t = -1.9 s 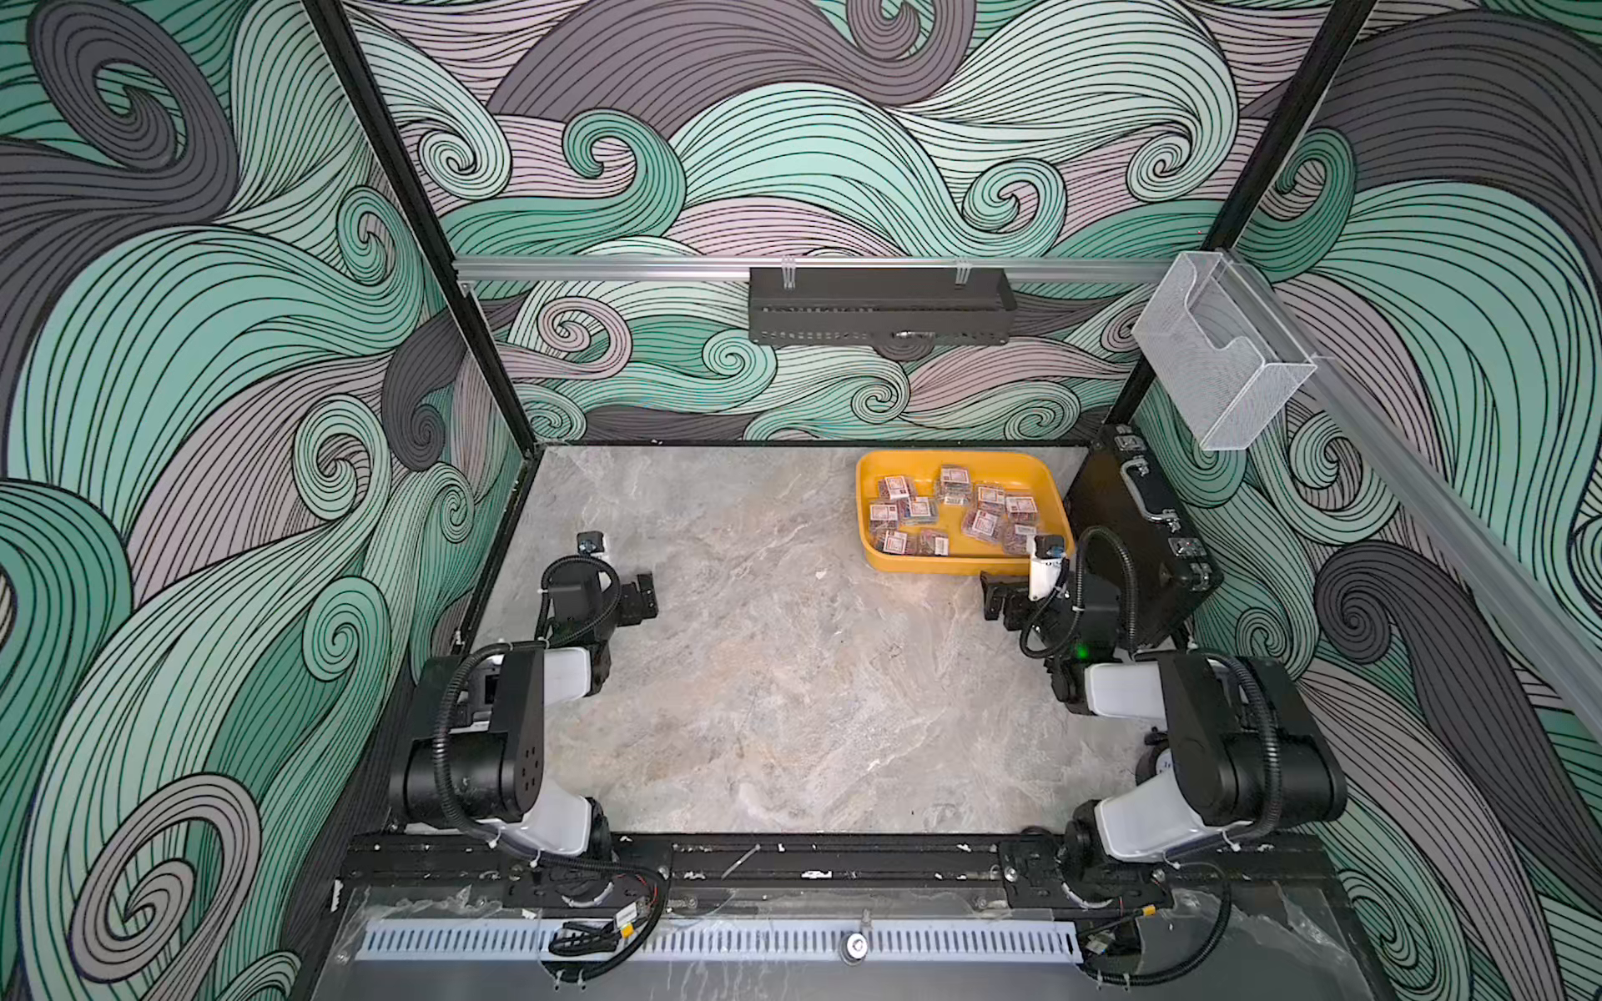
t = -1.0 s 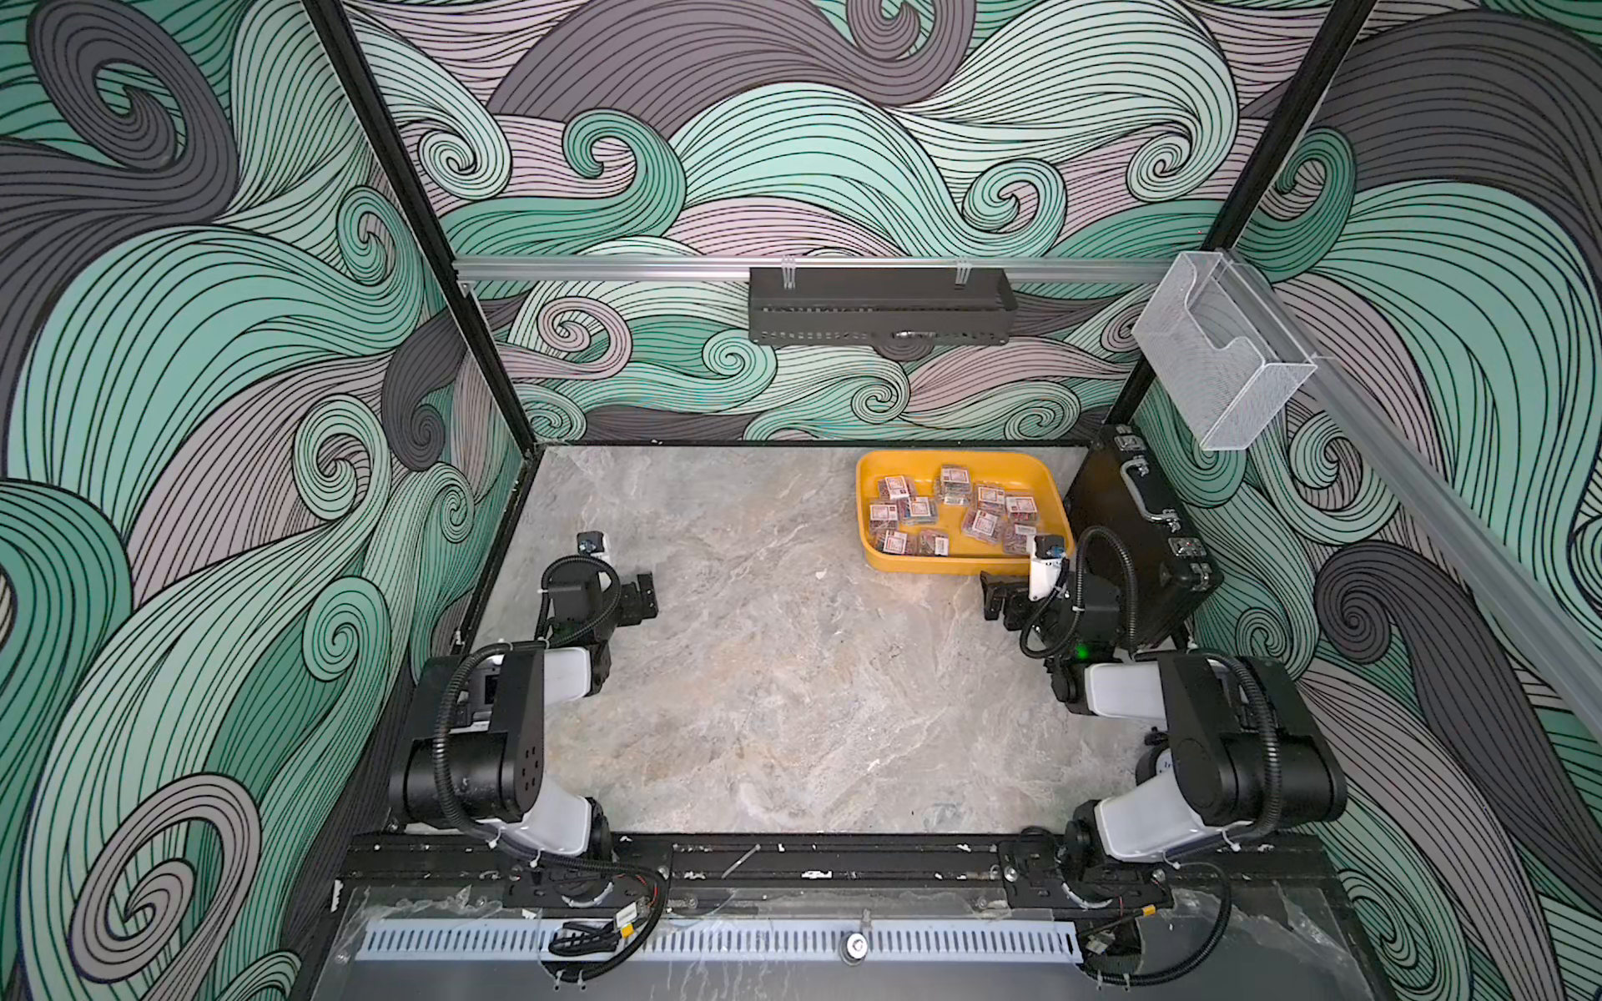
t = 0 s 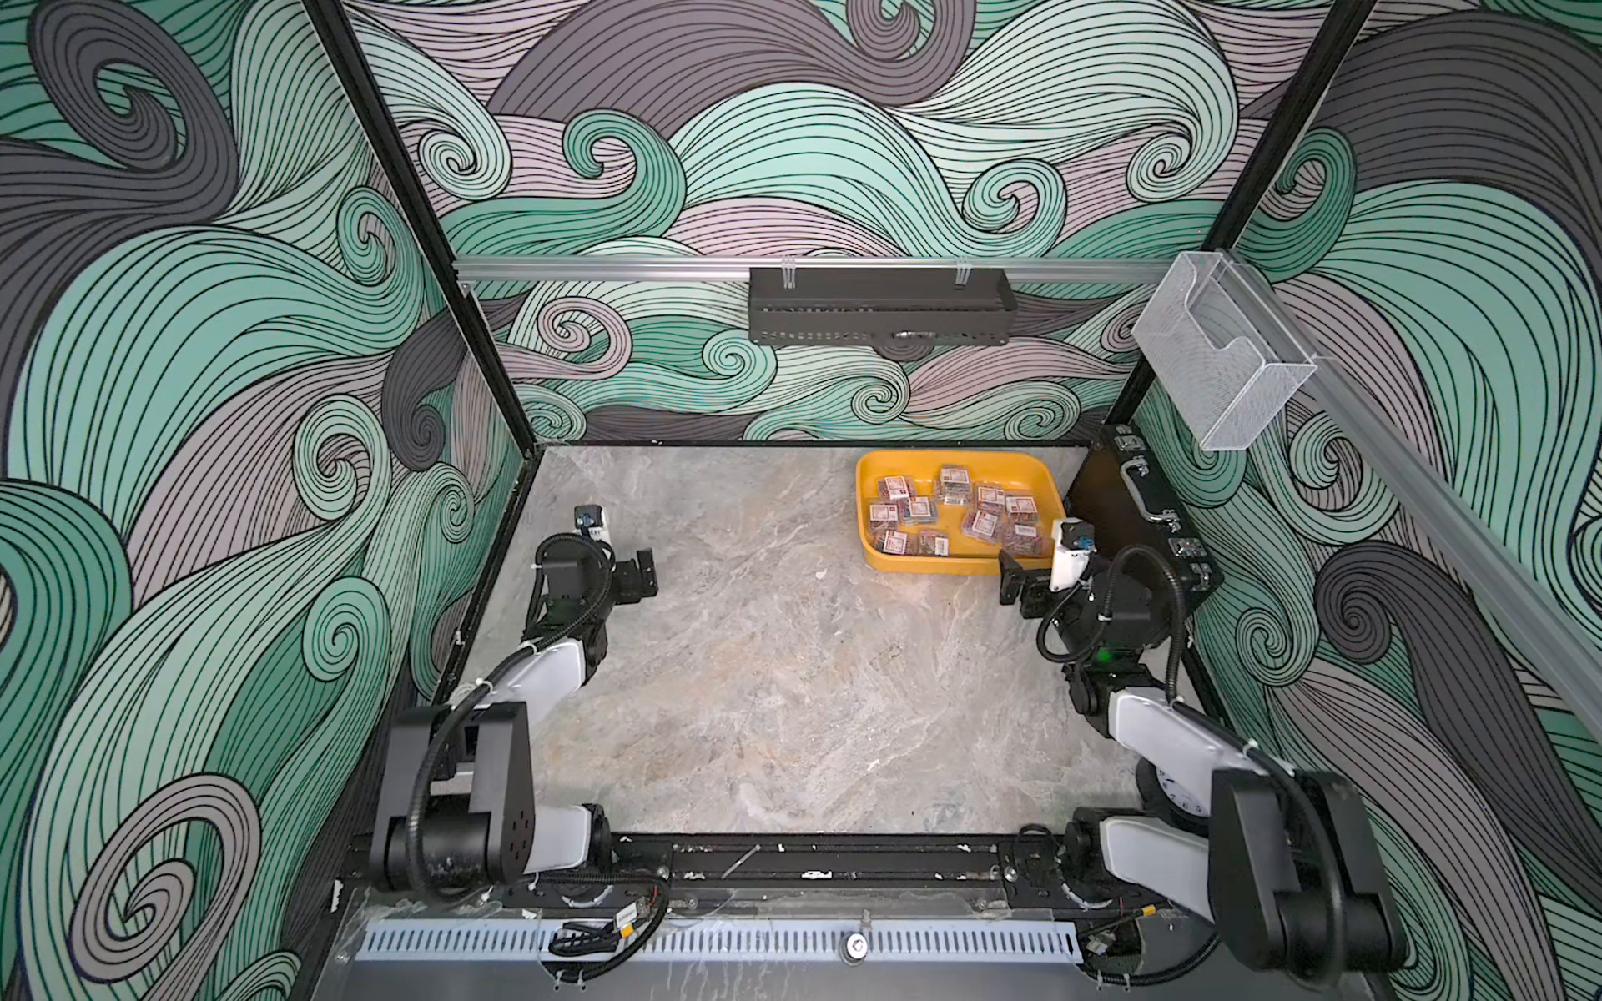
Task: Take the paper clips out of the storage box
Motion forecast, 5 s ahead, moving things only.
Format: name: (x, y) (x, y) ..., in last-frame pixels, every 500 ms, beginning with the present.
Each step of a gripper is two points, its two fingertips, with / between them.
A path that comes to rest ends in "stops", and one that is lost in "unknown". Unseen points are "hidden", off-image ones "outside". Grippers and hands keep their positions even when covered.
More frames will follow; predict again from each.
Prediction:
yellow storage box: (964, 511) (964, 511) (964, 511) (964, 511) (964, 511) (954, 515) (900, 541) (859, 561) (856, 561) (856, 561) (856, 581)
small clear paper clip box: (984, 523) hidden hidden hidden (984, 523) (974, 527) (924, 551) (889, 568) hidden (884, 568) (882, 596)
small clear paper clip box: (896, 490) (896, 490) (896, 490) hidden hidden hidden hidden hidden (786, 546) stops
robot's left gripper: (592, 559)/(650, 554) (634, 513)/(698, 510) (630, 552)/(692, 537) (637, 561)/(696, 545) (642, 568)/(700, 553) (649, 571)/(706, 556) (660, 580)/(715, 563) (676, 586)/(728, 569) (725, 573)/(758, 565) (751, 577)/(756, 577) (745, 573)/(746, 574)
robot's right gripper: (999, 554)/(1062, 549) (1013, 499)/(1086, 493) (929, 511)/(982, 504) (865, 517)/(897, 516) (851, 528)/(867, 528) (854, 533)/(858, 533) (787, 584)/(791, 583) (781, 575)/(810, 572) (908, 573)/(942, 576) (922, 582)/(954, 585) (916, 591)/(948, 593)

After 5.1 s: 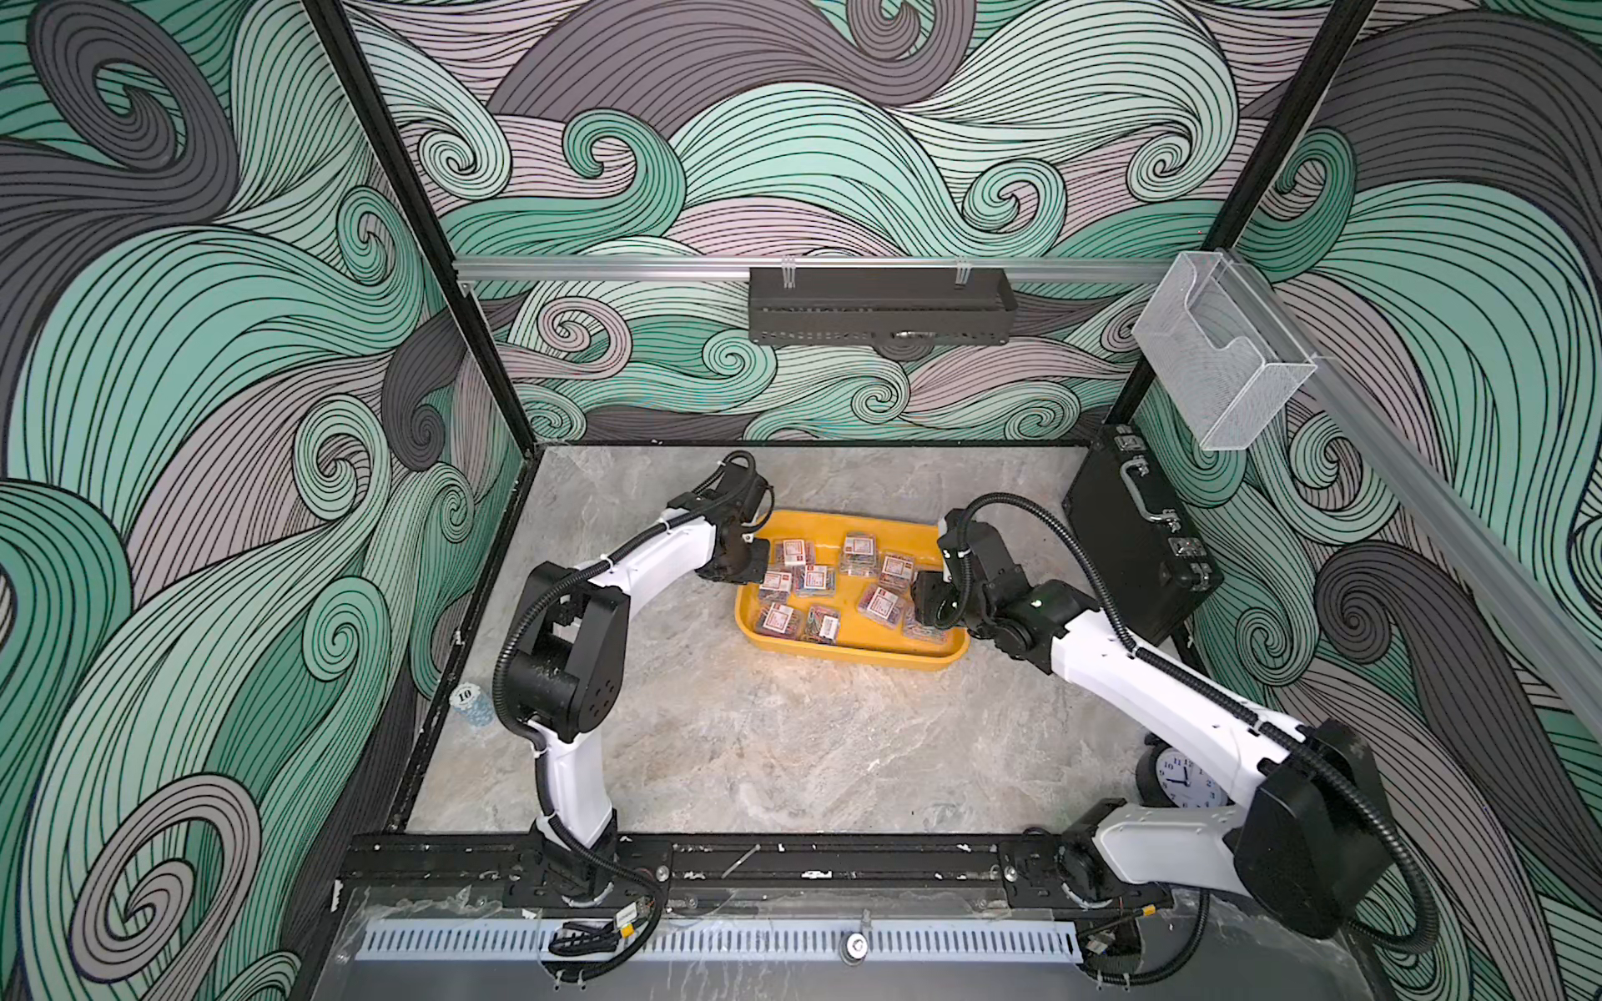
robot's left gripper: (743, 573)/(744, 573) (726, 580)/(727, 580) (710, 585)/(721, 585) (698, 575)/(716, 574) (686, 582)/(705, 580) stops
robot's right gripper: (913, 590)/(944, 591) (891, 582)/(920, 581) (861, 598)/(892, 591) (846, 610)/(885, 587) (844, 622)/(879, 597) (848, 611)/(874, 597) (846, 598)/(872, 586) (840, 616)/(870, 606) (803, 705)/(836, 694) (768, 752)/(800, 741) (759, 765)/(795, 752)

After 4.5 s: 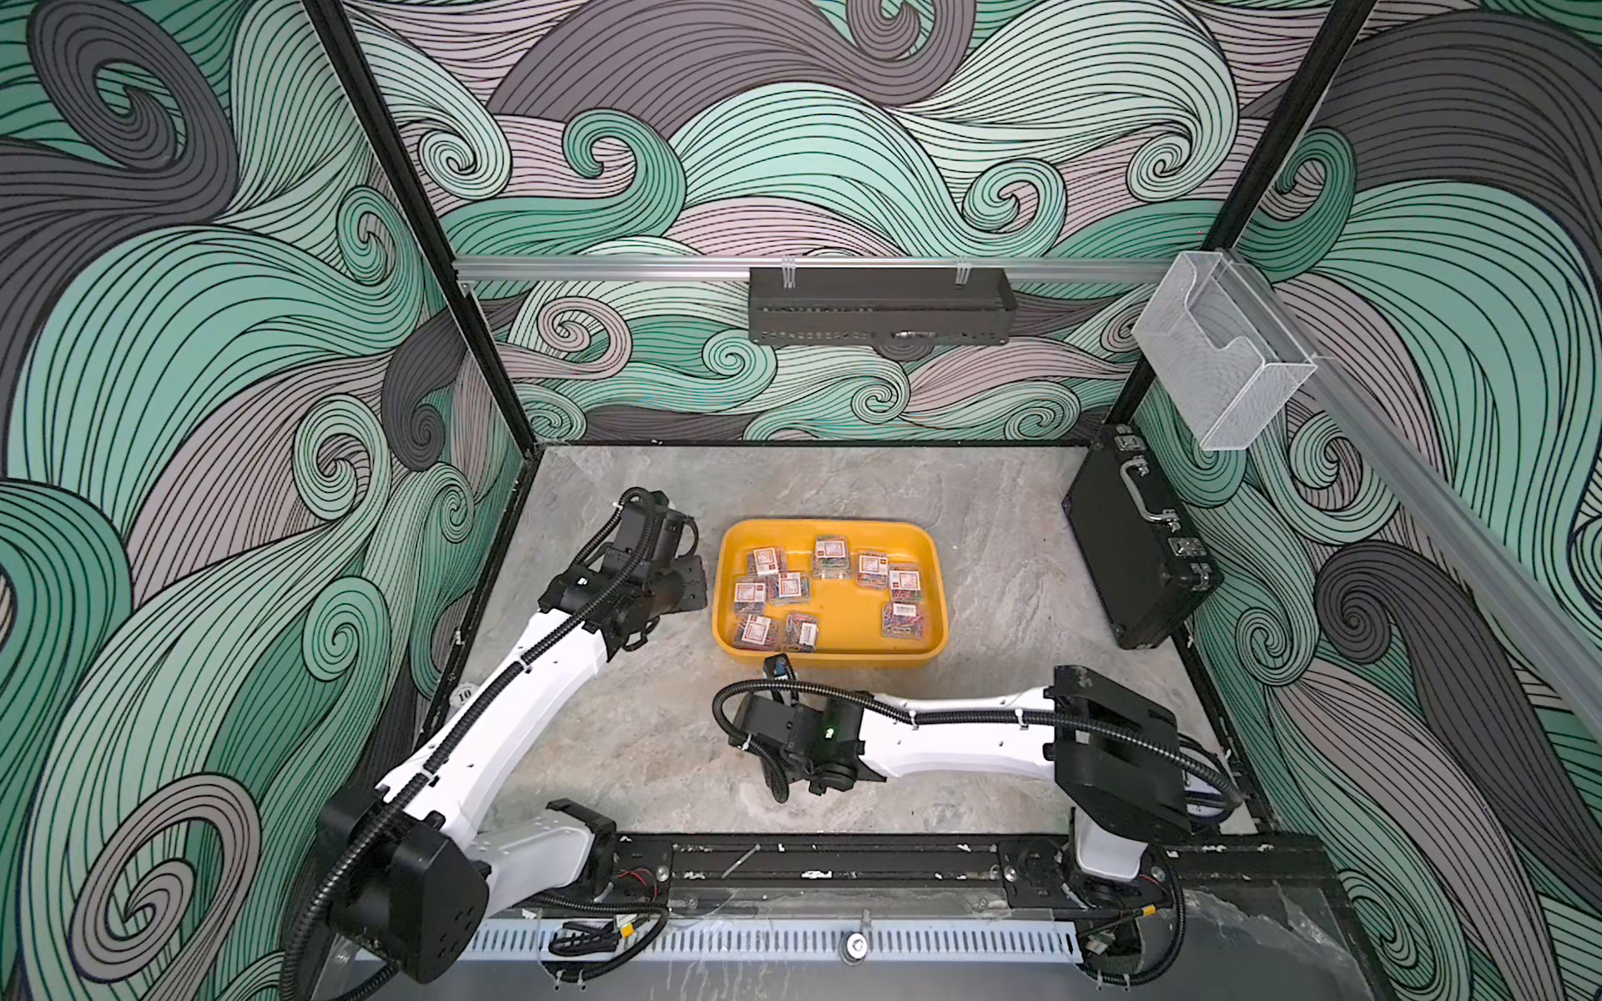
robot's right gripper: (767, 752)/(800, 741) (759, 765)/(795, 752) (743, 781)/(784, 764) (745, 765)/(786, 749) (737, 720)/(761, 709) (743, 723)/(757, 716) (736, 728)/(749, 721) (737, 728)/(755, 719) (738, 726)/(755, 718) (756, 660)/(778, 652) (840, 604)/(866, 598)

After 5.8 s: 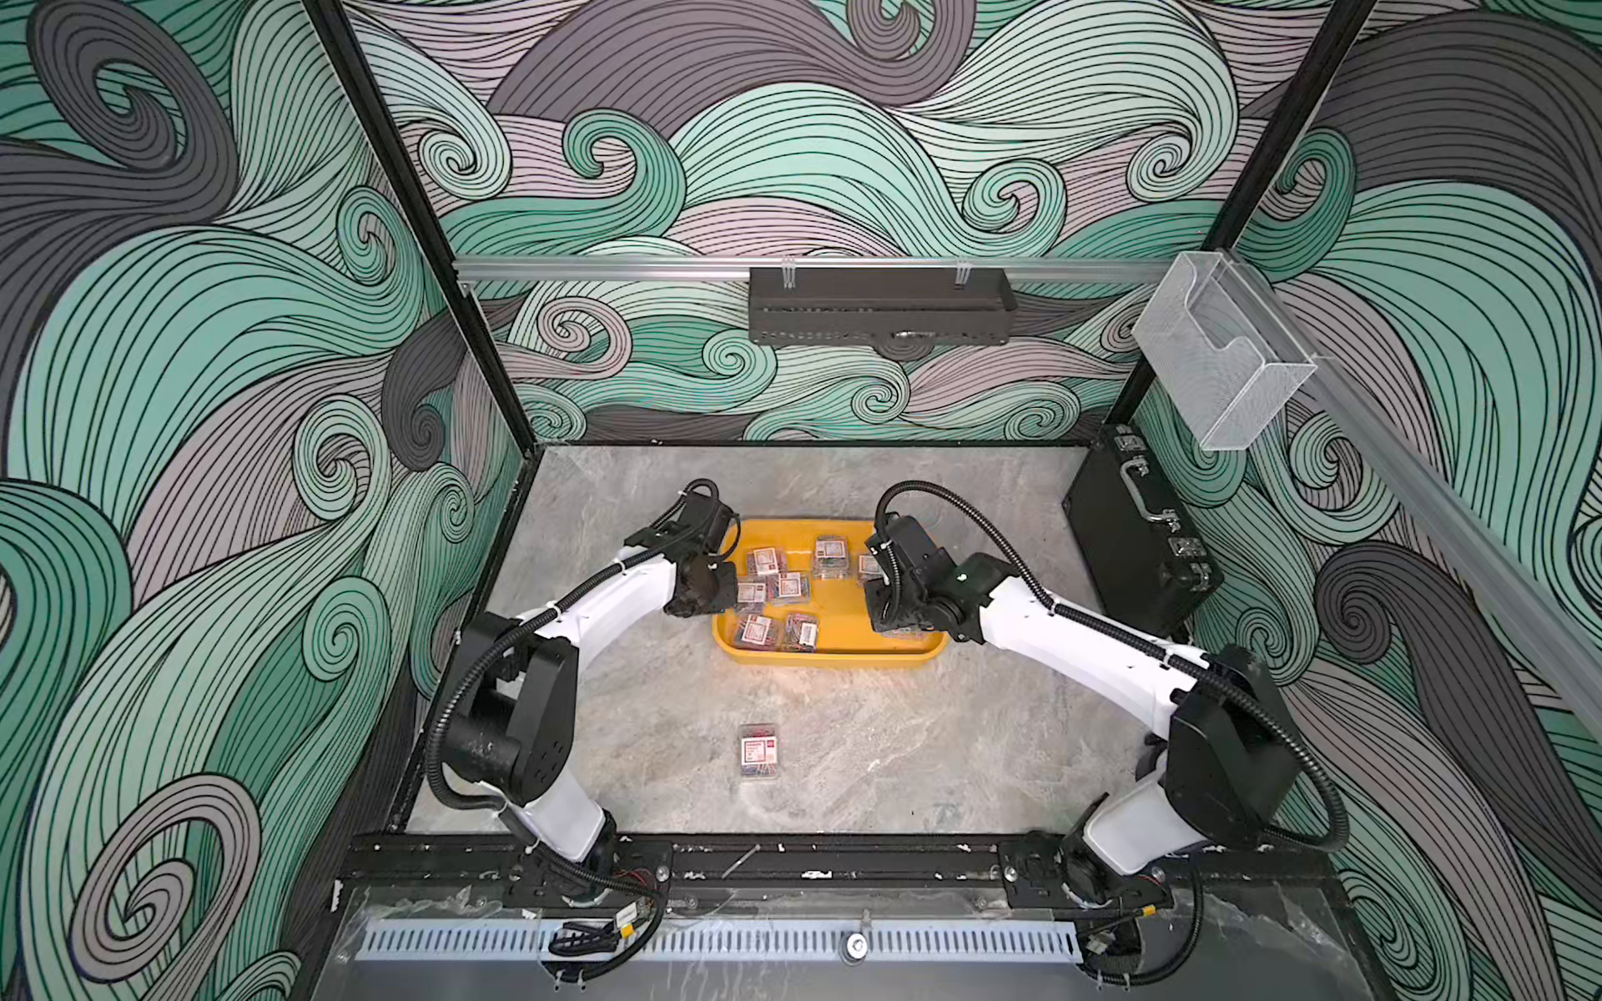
yellow storage box: (829, 591) (825, 585) (807, 566) stops
small clear paper clip box: (764, 563) (761, 557) (743, 546) (733, 541) (733, 541) (733, 541) (733, 541) (733, 541) (734, 544) (738, 550) (743, 555)
robot's left gripper: (711, 602)/(719, 601) (713, 595)/(715, 595) (691, 583)/(693, 582) (687, 570)/(701, 569) (694, 558)/(714, 555) (708, 555)/(735, 553) (710, 540)/(742, 539) (712, 533)/(752, 535) (717, 537)/(754, 537) (727, 545)/(761, 539) (727, 551)/(765, 548)
robot's right gripper: (869, 603)/(898, 598) (876, 604)/(905, 599) (879, 603)/(909, 598) (880, 604)/(909, 598) (873, 601)/(902, 595) (879, 607)/(909, 601) (884, 613)/(916, 606) (891, 617)/(927, 610) (895, 617)/(932, 609) (901, 623)/(941, 616) (905, 622)/(946, 616)

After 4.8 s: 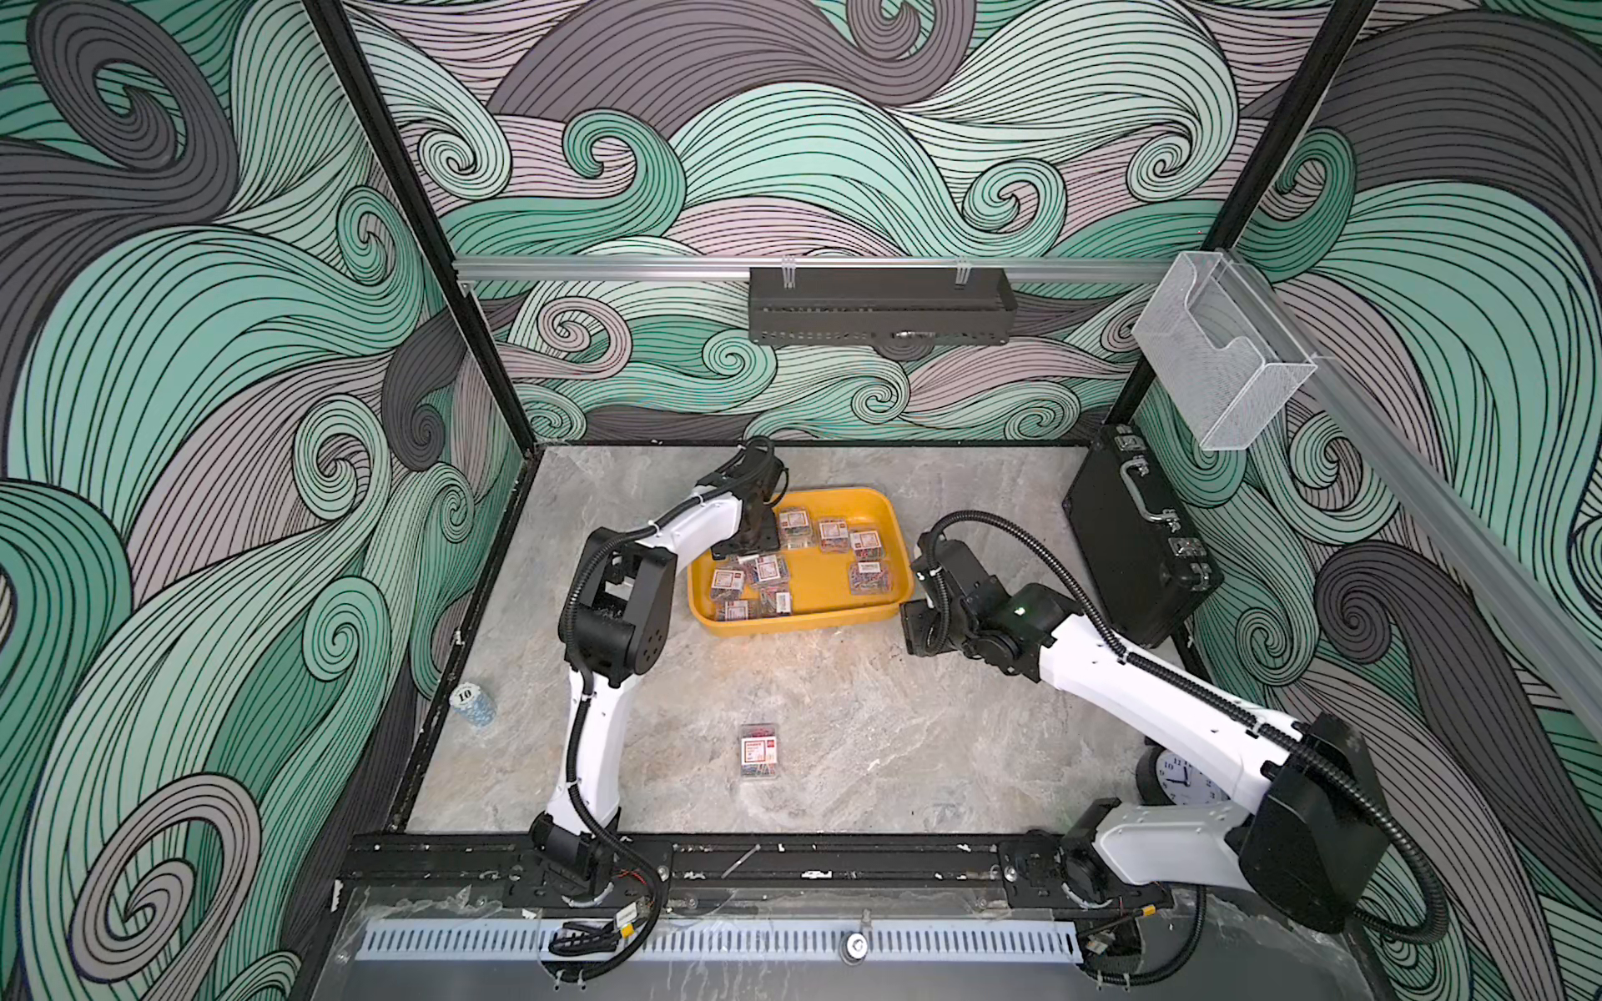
small clear paper clip box: (743, 556) (743, 553) (743, 551) hidden hidden hidden hidden (743, 546) (736, 537) (727, 527) (717, 545)
robot's left gripper: (730, 550)/(766, 544) (725, 543)/(765, 550) (725, 540)/(759, 557) (715, 535)/(743, 557) (718, 539)/(744, 560) (725, 535)/(750, 557) (731, 535)/(756, 557) (737, 532)/(762, 552) (738, 534)/(759, 547) (728, 502)/(753, 511) (711, 526)/(738, 532)
robot's right gripper: (904, 623)/(944, 616) (905, 622)/(947, 615) (904, 622)/(948, 615) (906, 621)/(950, 614) (907, 621)/(952, 614) (908, 620)/(954, 613) (909, 622)/(957, 614) (916, 618)/(967, 611) (915, 620)/(966, 613) (907, 610)/(957, 600) (903, 558)/(933, 554)

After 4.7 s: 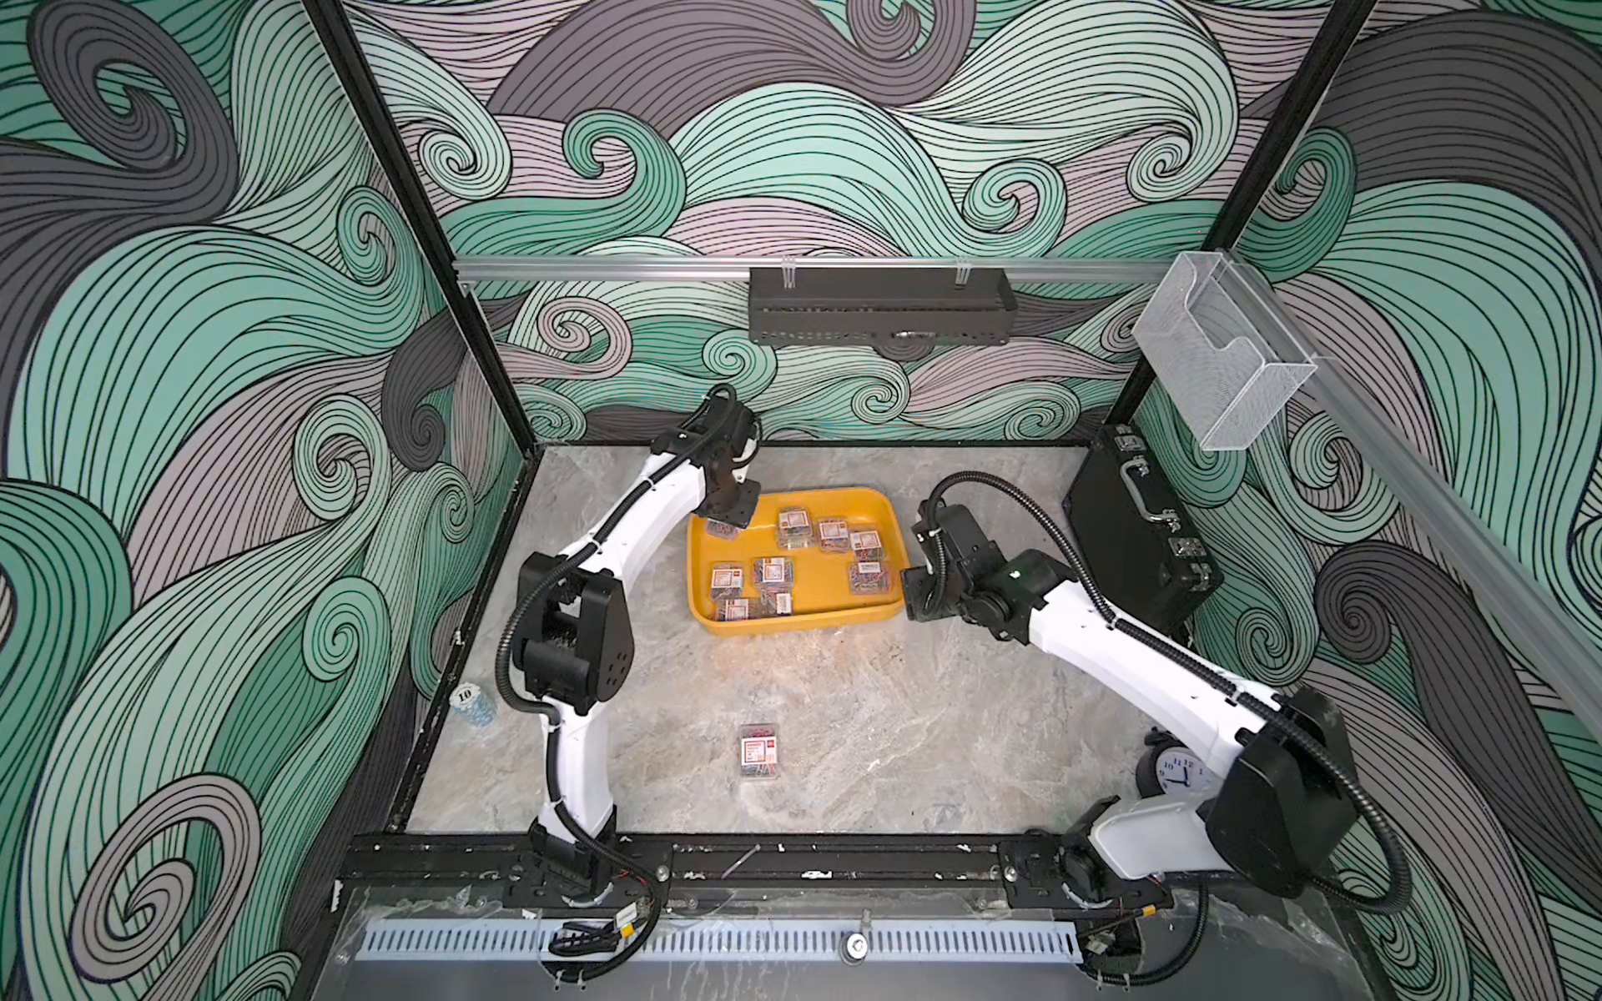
small clear paper clip box: (723, 523) (712, 559) (697, 600) (686, 646) (693, 692) (706, 726) (721, 743) stops
robot's left gripper: (719, 507)/(746, 514) (707, 539)/(735, 544) (690, 581)/(720, 585) (673, 633)/(704, 633) (684, 680)/(715, 680) (690, 721)/(721, 719) (705, 739)/(736, 739) (707, 739)/(748, 739) (712, 727)/(759, 724) (671, 710)/(715, 697) (654, 683)/(695, 665)
robot's right gripper: (907, 590)/(949, 582) (896, 545)/(921, 542) (894, 536)/(906, 536) (897, 536)/(901, 536) (910, 534)/(919, 535) (918, 523)/(941, 525) (923, 521)/(949, 522) (920, 524)/(947, 524) (910, 558)/(940, 557) (854, 694)/(881, 690) (790, 752)/(817, 747)

